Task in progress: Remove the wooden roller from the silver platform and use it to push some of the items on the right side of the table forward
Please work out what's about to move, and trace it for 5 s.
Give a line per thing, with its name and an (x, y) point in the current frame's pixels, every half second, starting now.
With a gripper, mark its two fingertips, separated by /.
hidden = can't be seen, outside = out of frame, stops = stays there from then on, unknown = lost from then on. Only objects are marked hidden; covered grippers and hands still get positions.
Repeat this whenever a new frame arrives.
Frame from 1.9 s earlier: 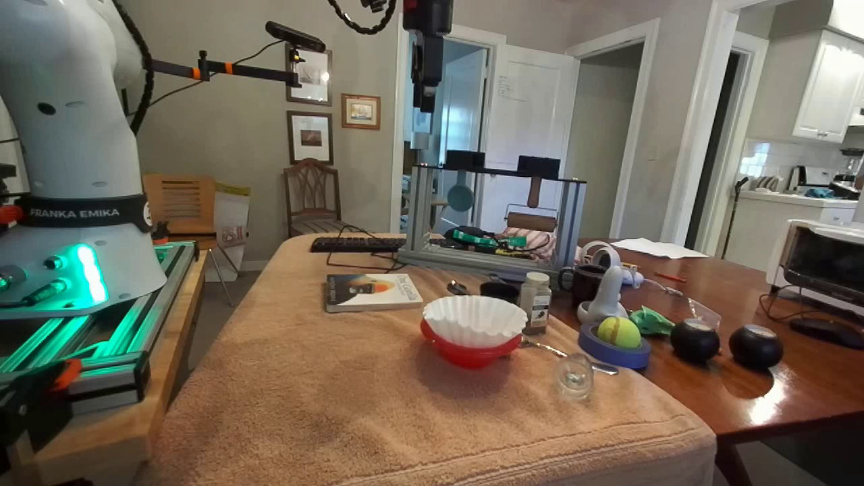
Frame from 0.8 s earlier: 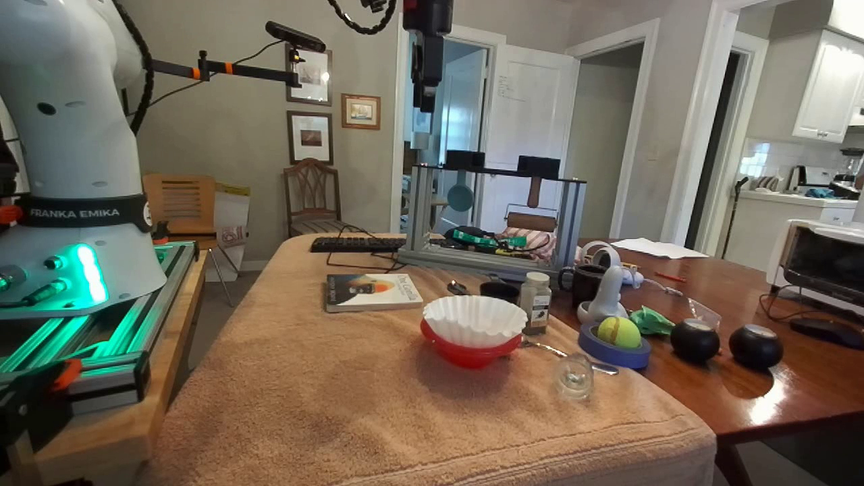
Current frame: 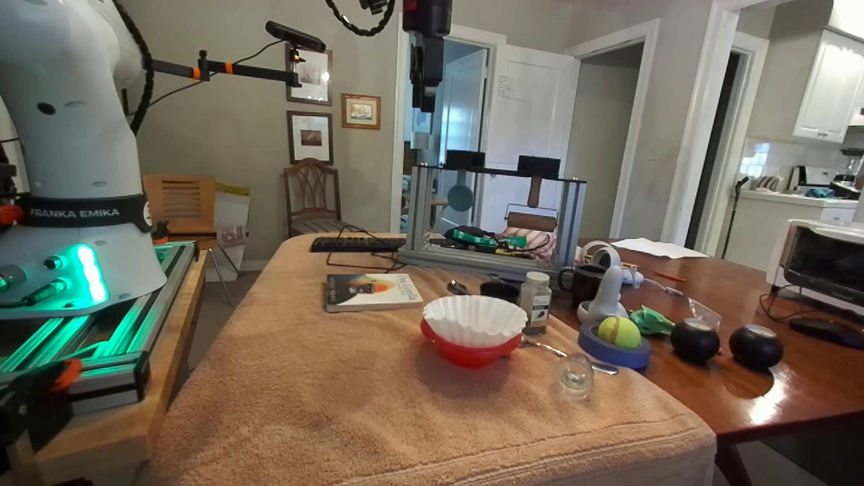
gripper: (428, 113)/(418, 109) (435, 121)/(411, 123) (476, 104)/(442, 112) (496, 99)/(461, 108) (504, 96)/(467, 105) (521, 95)/(482, 102) (550, 109)/(513, 116) (568, 117)/(532, 127) (562, 126)/(525, 133) (548, 146)/(511, 147) (552, 148)/(515, 148)

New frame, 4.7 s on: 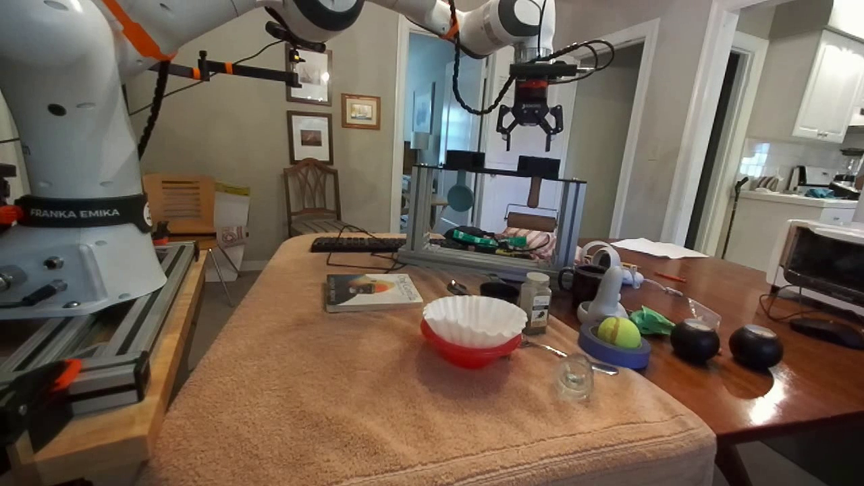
wooden roller with black block handle: (535, 196) (535, 196) (535, 196) (535, 196) (535, 196) (535, 196) (535, 196) (535, 196) (542, 196) (550, 196) (579, 184)
gripper: (547, 151)/(510, 151) (552, 148)/(515, 148) (547, 155)/(511, 154) (557, 150)/(520, 152) (561, 150)/(525, 152) (558, 160)/(522, 162) (554, 168)/(523, 169) (551, 170)/(527, 170) (550, 171)/(526, 169) (570, 168)/(541, 166) (598, 152)/(567, 154)

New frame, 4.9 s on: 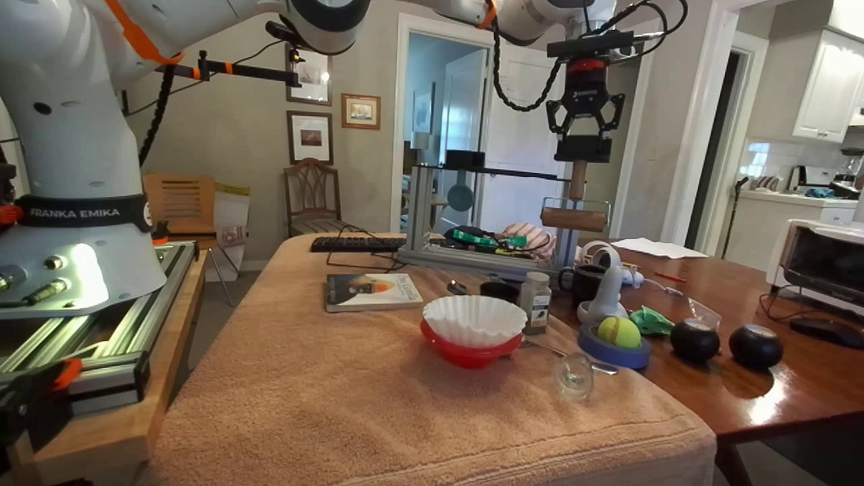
wooden roller with black block handle: (578, 184) (590, 184) (664, 175) (671, 178) (689, 198) (709, 220) (741, 252) (764, 282) (773, 309) (745, 328) (736, 335)
gripper: (598, 152)/(567, 154) (608, 152)/(576, 153) (694, 130)/(648, 135) (708, 129)/(661, 130) (705, 142)/(660, 141) (728, 179)/(683, 172) (778, 217)/(727, 208) (814, 255)/(753, 247) (811, 260)/(751, 252) (772, 289)/(719, 280) (760, 299)/(711, 289)

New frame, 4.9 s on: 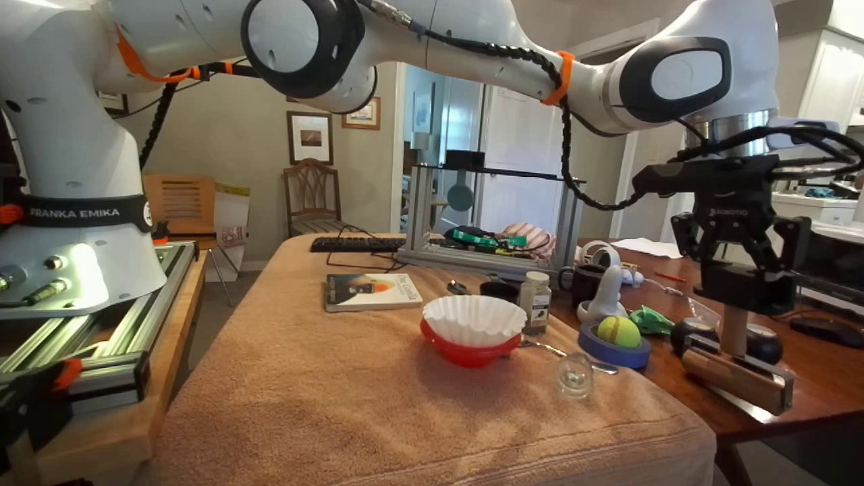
wooden roller with black block handle: (738, 336) (719, 329) (704, 322) (697, 317) (688, 309) (686, 303) (678, 297) (672, 292) (669, 295) (667, 304) (660, 311)
black round container: (694, 342) (696, 341) (700, 339) (702, 339) (705, 336) (712, 330) (717, 325) stops
crumpled green item: (651, 321) (650, 321) (647, 320) (645, 320) (642, 317) (638, 311) (636, 308) stops
gripper: (763, 298)/(712, 289) (743, 298)/(698, 287) (724, 290)/(683, 279) (721, 289)/(680, 278) (703, 280)/(666, 270) (705, 277)/(669, 269) (697, 277)/(662, 269) (670, 277)/(640, 270) (681, 277)/(649, 269) (695, 280)/(655, 275) (670, 284)/(629, 278)

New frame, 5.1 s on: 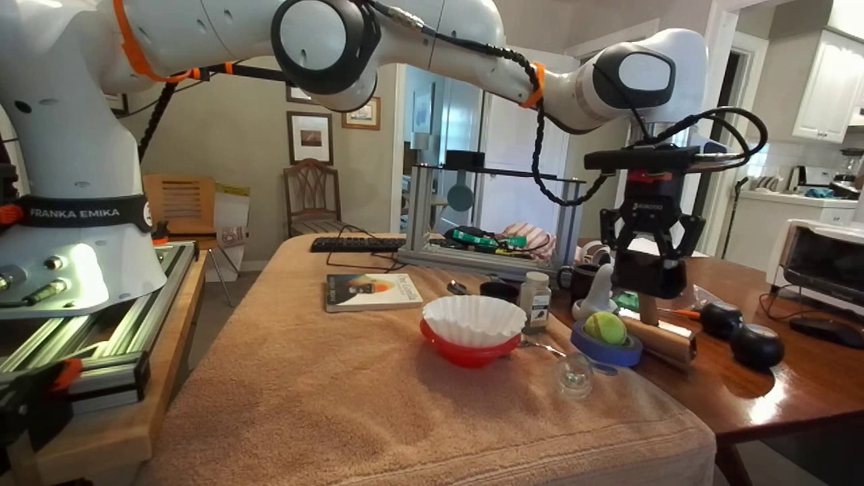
wooden roller with black block handle: (649, 309) (637, 301) (637, 298) (633, 296) (644, 298) (660, 300) (664, 280) (668, 260) (656, 269) (630, 303) (610, 336)
crumpled green item: (633, 304) (630, 302) (625, 297) (619, 291) (622, 292) stops
gripper: (660, 284)/(621, 276) (641, 282)/(608, 271) (640, 285)/(609, 274) (630, 291)/(602, 281) (648, 279)/(618, 270) (681, 256)/(646, 249) (681, 255)/(646, 248) (683, 223)/(647, 219) (697, 187)/(657, 187) (687, 157)/(643, 156) (675, 123)/(628, 119)

